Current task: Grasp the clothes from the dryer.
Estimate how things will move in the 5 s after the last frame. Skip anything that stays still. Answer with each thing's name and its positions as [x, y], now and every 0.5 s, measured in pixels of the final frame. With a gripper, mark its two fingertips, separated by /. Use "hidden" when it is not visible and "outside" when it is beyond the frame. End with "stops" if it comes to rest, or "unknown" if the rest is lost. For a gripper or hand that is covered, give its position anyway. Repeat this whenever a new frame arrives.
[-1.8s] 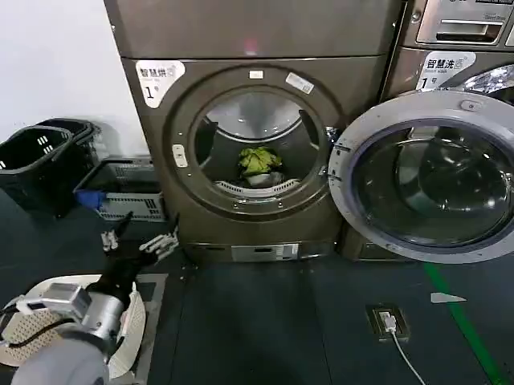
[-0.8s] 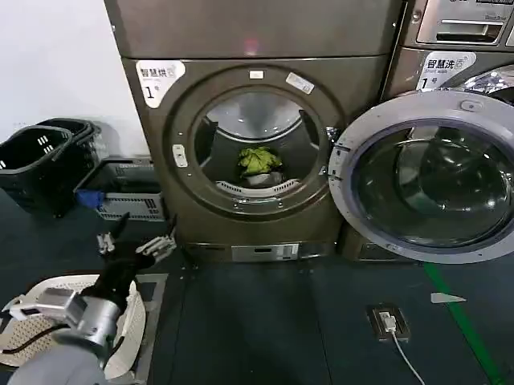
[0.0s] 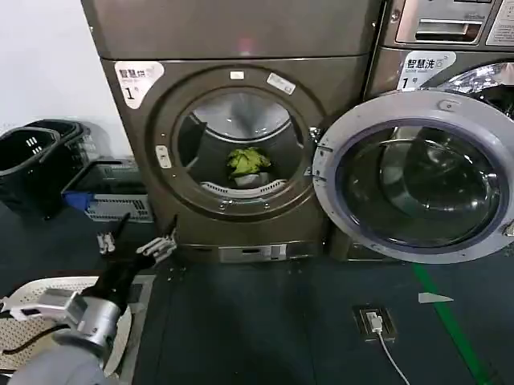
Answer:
light grey garment: [251, 180] [246, 180] [239, 181] [232, 181] [224, 181] [218, 182] [218, 186] [218, 192] [217, 201] [216, 210] [215, 219]

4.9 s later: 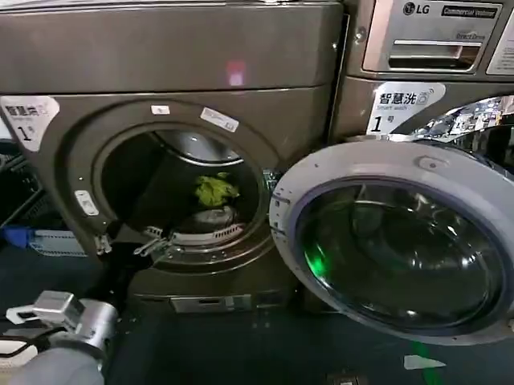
light grey garment: [214, 217] [215, 228] [214, 234] stops
robot's left gripper: [126, 208]/[165, 208] [127, 208]/[166, 208] [128, 207]/[166, 207] [135, 200]/[170, 201] [149, 178]/[180, 177] [168, 157]/[195, 158] [175, 144]/[200, 145] [183, 137]/[205, 143] [206, 145]/[218, 164] [209, 182]/[210, 203] [205, 202]/[203, 223]

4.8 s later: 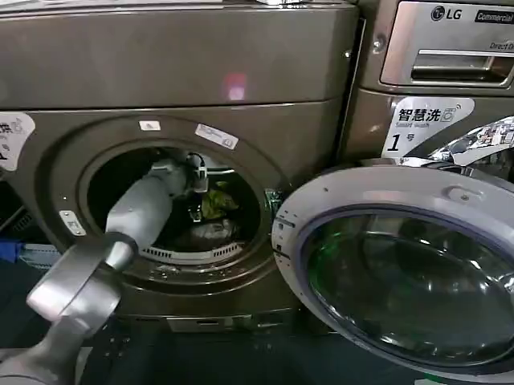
light grey garment: [214, 233] [214, 234] [216, 235] [217, 235] [218, 235] [218, 235] [222, 234] [225, 232] [229, 231] [232, 223] [234, 207]
robot's left gripper: [207, 195]/[205, 216] [207, 212]/[204, 232] [213, 214]/[209, 234] [212, 209]/[209, 229] [208, 213]/[203, 234] [206, 225]/[201, 245] [206, 241]/[206, 241] [210, 243]/[210, 243] [214, 240]/[214, 240] [227, 216]/[227, 216] [239, 171]/[239, 171]

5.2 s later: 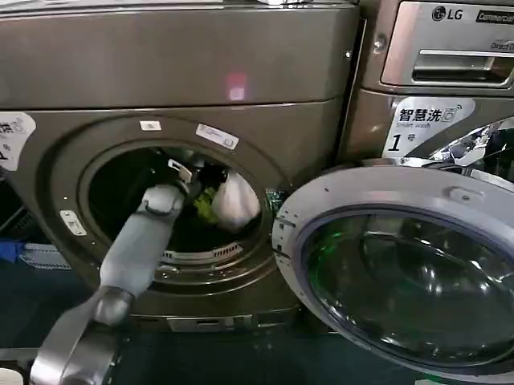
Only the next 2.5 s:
light grey garment: [235, 201] [220, 194] [215, 193] stops
robot's left gripper: [238, 155]/[238, 155] [208, 132]/[208, 132] [186, 135]/[186, 135] [180, 139]/[180, 139] stops

